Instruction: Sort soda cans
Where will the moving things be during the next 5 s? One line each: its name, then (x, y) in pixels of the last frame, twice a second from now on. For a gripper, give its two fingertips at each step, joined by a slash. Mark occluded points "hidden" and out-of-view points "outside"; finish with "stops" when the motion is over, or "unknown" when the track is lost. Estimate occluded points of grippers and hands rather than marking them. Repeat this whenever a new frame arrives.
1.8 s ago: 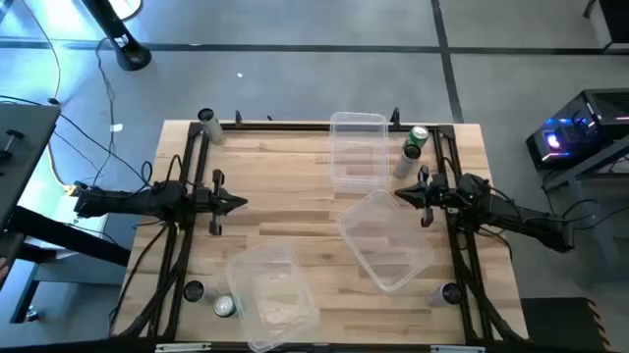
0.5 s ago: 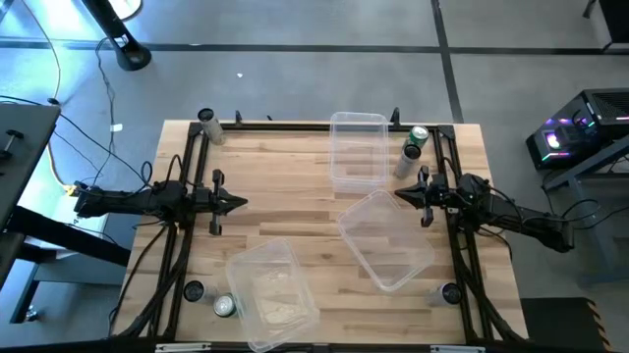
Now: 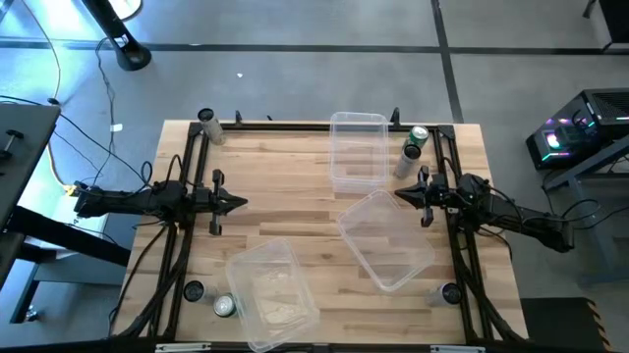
clear plastic container: (273, 293) (273, 293) (273, 293) (273, 293) (273, 293) (273, 293) (273, 291) (268, 272) (261, 239) (257, 214) (255, 204)
robot's left gripper: (247, 203)/(247, 203) (239, 189)/(239, 189) (236, 148)/(236, 148) (235, 123)/(235, 123) (281, 194)/(281, 194) (258, 270)/(258, 270) (259, 260)/(259, 260) (267, 239)/(267, 239) (265, 199)/(265, 199) (244, 174)/(244, 174) (292, 181)/(292, 181)
robot's right gripper: (395, 192)/(395, 192) (395, 192)/(395, 192) (395, 192)/(395, 192) (411, 167)/(410, 167) (446, 157)/(445, 157) (407, 155)/(407, 155) (385, 168)/(385, 168) (385, 168)/(385, 168) (385, 167)/(385, 167) (386, 166)/(386, 166) (385, 162)/(385, 162)

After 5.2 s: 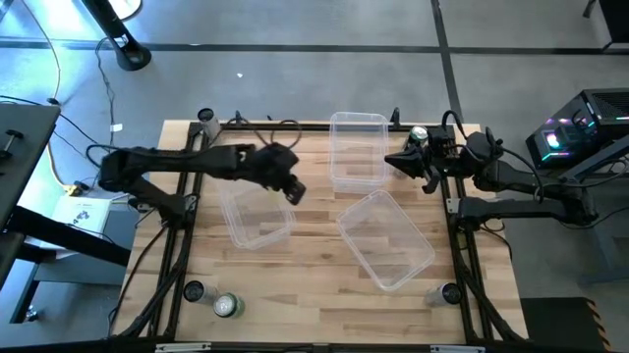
clear plastic container: (255, 204) (251, 207) (228, 208) (219, 208) stops
clear plastic container: (385, 240) (385, 240) (385, 240) (385, 240) (385, 240) (379, 241) (366, 241) (354, 238) (335, 235) (310, 232) (290, 228)
robot's left gripper: (303, 186)/(303, 186) (290, 204)/(290, 204) (261, 213)/(261, 213) (299, 210)/(299, 210) (350, 207)/(350, 207) (352, 224)/(352, 224) (325, 216)/(325, 216) (318, 208)/(318, 208) (298, 189)/(298, 189) (263, 199)/(263, 199) (263, 211)/(263, 211)
robot's right gripper: (385, 159)/(385, 159) (385, 159)/(385, 159) (385, 159)/(385, 159) (384, 159)/(384, 159) (394, 159)/(394, 159) (397, 156)/(397, 156) (388, 178)/(388, 178) (402, 230)/(402, 230) (366, 260)/(366, 260) (332, 245)/(332, 245) (317, 207)/(317, 207)

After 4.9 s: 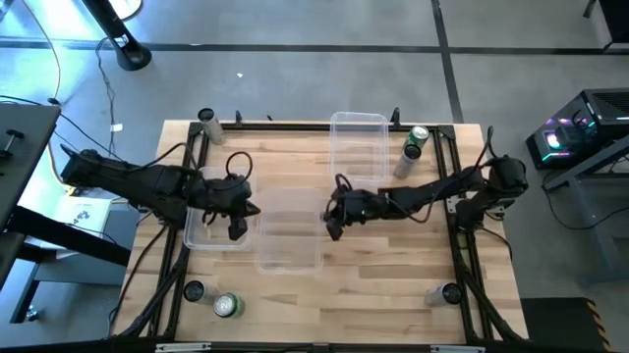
clear plastic container: (290, 230) (289, 220) (287, 209) (285, 201) stops
clear plastic container: (359, 152) (359, 151) (359, 150) (359, 149) (359, 150) (358, 157) (356, 184) (355, 196) stops
robot's left gripper: (260, 212)/(260, 212) (271, 205)/(271, 205) (280, 193)/(280, 193) (281, 166)/(281, 166) (301, 170)/(301, 170) (303, 191)/(303, 191) (301, 186)/(301, 186) (249, 112)/(253, 117) (212, 121)/(234, 127) (205, 109)/(228, 107) (205, 112)/(225, 104)
robot's right gripper: (319, 215)/(319, 215) (324, 182)/(324, 182) (333, 181)/(333, 181) (339, 184)/(339, 184) (351, 158)/(351, 158) (350, 195)/(350, 195) (353, 226)/(353, 226) (346, 192)/(346, 192) (348, 178)/(348, 178) (349, 175)/(349, 175) (349, 172)/(349, 172)

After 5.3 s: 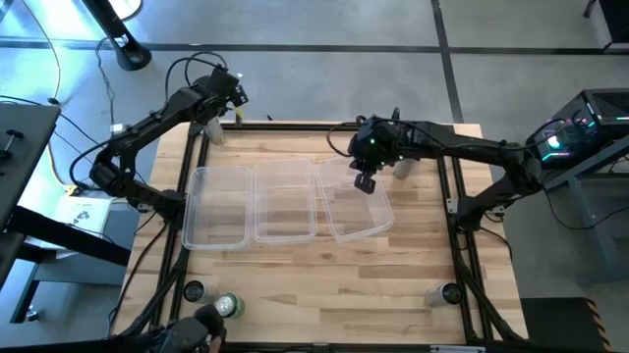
silver can with black top: (211, 126) (211, 126) (211, 126) (211, 126) (211, 126) (211, 126) (209, 113) (250, 100) (240, 131) (220, 170) (222, 190)
robot's left gripper: (212, 108)/(231, 100) (200, 107)/(219, 97) (199, 117)/(217, 106) (197, 119)/(213, 106) (200, 123)/(215, 111) (201, 124)/(214, 114) (199, 113)/(210, 104) (235, 80)/(249, 81) (233, 124)/(242, 139) (208, 156)/(218, 168) (222, 185)/(231, 195)
robot's right gripper: (351, 166)/(351, 166) (356, 147)/(356, 147) (359, 141)/(359, 141) (359, 138)/(359, 138) (358, 138)/(358, 138) (358, 138)/(358, 138) (358, 138)/(358, 138) (357, 137)/(357, 137) (343, 143)/(343, 143) (328, 161)/(328, 161) (328, 165)/(328, 165)

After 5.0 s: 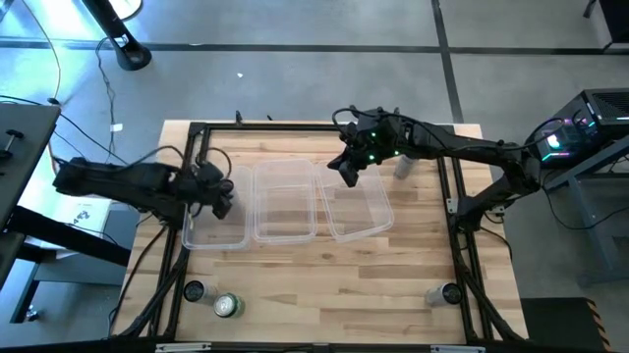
silver can with black top: (407, 162) (407, 162) (407, 162) (407, 162) (407, 162) (407, 162) (407, 160) (402, 149) (352, 146) (303, 173) (303, 192)
robot's left gripper: (222, 185)/(231, 195) (221, 181)/(233, 192) (219, 175)/(235, 192) (214, 146)/(232, 163) (223, 151)/(241, 170) (226, 156)/(242, 174) (230, 154)/(246, 173) (230, 153)/(246, 171) (222, 123)/(240, 143) (248, 137)/(261, 161) (292, 176)/(294, 204)
robot's right gripper: (328, 165)/(328, 165) (328, 166)/(328, 166) (329, 169)/(329, 169) (352, 164)/(352, 163) (395, 155)/(409, 143) (405, 157)/(423, 148) (399, 166)/(415, 157) (398, 155)/(410, 147) (348, 136)/(358, 127) (304, 184)/(309, 171) (310, 201)/(313, 187)

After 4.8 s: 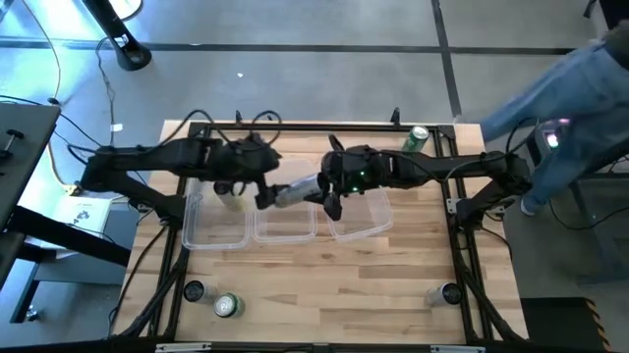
silver can with black top: (302, 190) (305, 195) (304, 195) (292, 179) (275, 157) (271, 152) (270, 152) (281, 157) (296, 167) (313, 186) (316, 194)
robot's left gripper: (282, 158)/(289, 185) (294, 182)/(296, 208) (296, 184)/(298, 210) (296, 186)/(297, 201) (276, 158)/(282, 173) (257, 150)/(263, 158) (272, 154)/(278, 163) (282, 157)/(287, 166) (276, 157)/(284, 176) (283, 163)/(290, 187) (307, 186)/(310, 208)
robot's right gripper: (306, 196)/(309, 182) (310, 202)/(313, 187) (307, 204)/(309, 189) (307, 207)/(309, 183) (319, 181)/(325, 155) (294, 188)/(299, 164) (277, 189)/(284, 168) (278, 183)/(283, 169) (304, 189)/(307, 173) (330, 205)/(332, 189) (332, 211)/(333, 195)

